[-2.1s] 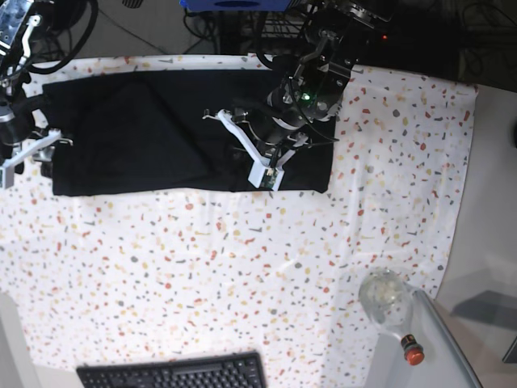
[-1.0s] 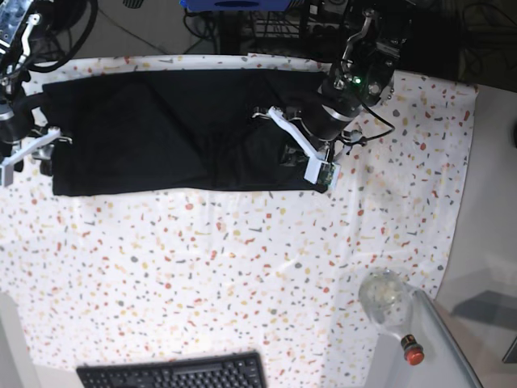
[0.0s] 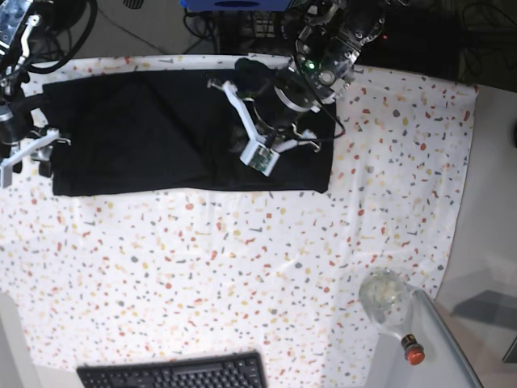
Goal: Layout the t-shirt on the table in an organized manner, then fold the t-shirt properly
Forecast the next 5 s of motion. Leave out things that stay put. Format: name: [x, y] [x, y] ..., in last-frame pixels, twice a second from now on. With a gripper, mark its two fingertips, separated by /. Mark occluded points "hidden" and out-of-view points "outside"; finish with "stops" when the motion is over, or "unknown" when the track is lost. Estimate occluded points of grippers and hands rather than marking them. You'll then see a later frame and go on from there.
black t-shirt: [191, 131] [191, 131] [191, 131] [191, 131] [191, 131] [189, 131] [185, 132] [176, 136] [180, 139] [200, 138] [206, 138]
robot's left gripper: [236, 146]/[236, 145] [232, 169]/[232, 169] [279, 157]/[279, 156] [328, 150]/[328, 150] [378, 137]/[378, 137] [354, 144]/[353, 144] [334, 146]/[334, 146] [287, 157]/[287, 157] [262, 152]/[261, 151] stops
robot's right gripper: [44, 180]/[19, 174] [45, 179]/[20, 174] [45, 177]/[20, 172] [54, 167]/[33, 156] [52, 141]/[34, 129] [84, 150]/[66, 141] [93, 141]/[90, 140] [77, 167]/[75, 167] [149, 172]/[146, 171] [189, 165]/[186, 165] [210, 163]/[208, 162]

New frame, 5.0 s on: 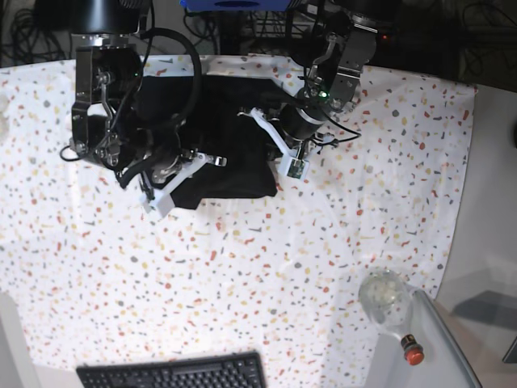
black t-shirt: [206, 138] [211, 135] [211, 134] [214, 132] [218, 130] [215, 129] [215, 129] [217, 129] [221, 129] stops
robot's left gripper: [262, 150]/[261, 150] [298, 145]/[297, 145] [374, 141]/[374, 141] [440, 137]/[440, 137] [429, 116]/[428, 116] [380, 121]/[380, 121] [263, 186]/[263, 186] [251, 161]/[251, 161] [257, 159]/[257, 159] [260, 161]/[259, 161] [304, 164]/[304, 164]
robot's right gripper: [210, 163]/[208, 162] [235, 159]/[211, 153] [260, 148]/[233, 148] [315, 117]/[289, 130] [240, 149]/[235, 151] [202, 177]/[202, 177] [174, 203]/[174, 203] [148, 186]/[148, 186] [164, 189]/[164, 189] [171, 174]/[171, 174] [154, 186]/[154, 186]

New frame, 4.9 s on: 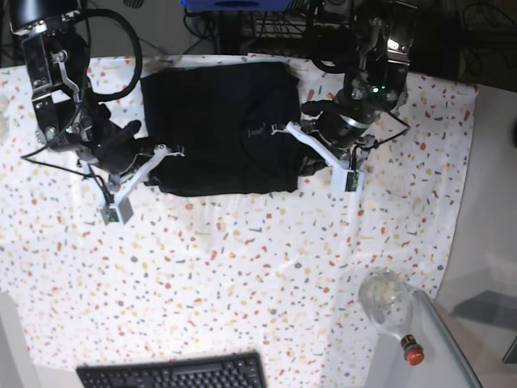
black t-shirt: [222, 129] [222, 129] [217, 128] [241, 141] [195, 137] [174, 145] [175, 146] [179, 157] stops
robot's left gripper: [298, 172]/[298, 172] [310, 139]/[270, 135] [276, 138]/[256, 134] [270, 174]/[267, 171] [179, 178]/[178, 173] [168, 197]/[169, 192] [170, 198]/[170, 193] [170, 208]/[170, 204] stops
robot's right gripper: [158, 185]/[158, 185] [155, 185]/[155, 185] [154, 185]/[154, 185] [95, 182]/[95, 182] [53, 164]/[53, 164] [62, 141]/[62, 140] [114, 112]/[114, 112] [125, 118]/[125, 118] [130, 109]/[130, 109] [132, 133]/[132, 133] [133, 111]/[133, 111]

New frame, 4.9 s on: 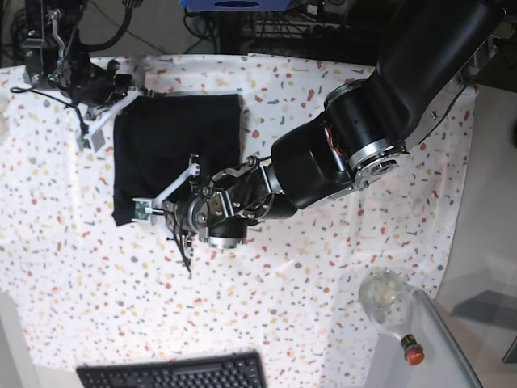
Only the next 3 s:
black t-shirt: [178, 157] [174, 163] [174, 167] [174, 168] [175, 167] [178, 165] [179, 163]
robot's left gripper: [169, 209]/[169, 204] [157, 228]/[160, 193] [142, 275]/[140, 236] [186, 156]/[186, 156] [205, 133]/[205, 132] [293, 66]/[293, 66] outside
robot's right gripper: [133, 113]/[133, 113] [133, 111]/[133, 111] [133, 112]/[133, 112] [134, 128]/[134, 128] [128, 134]/[128, 134] [88, 37]/[88, 37] outside

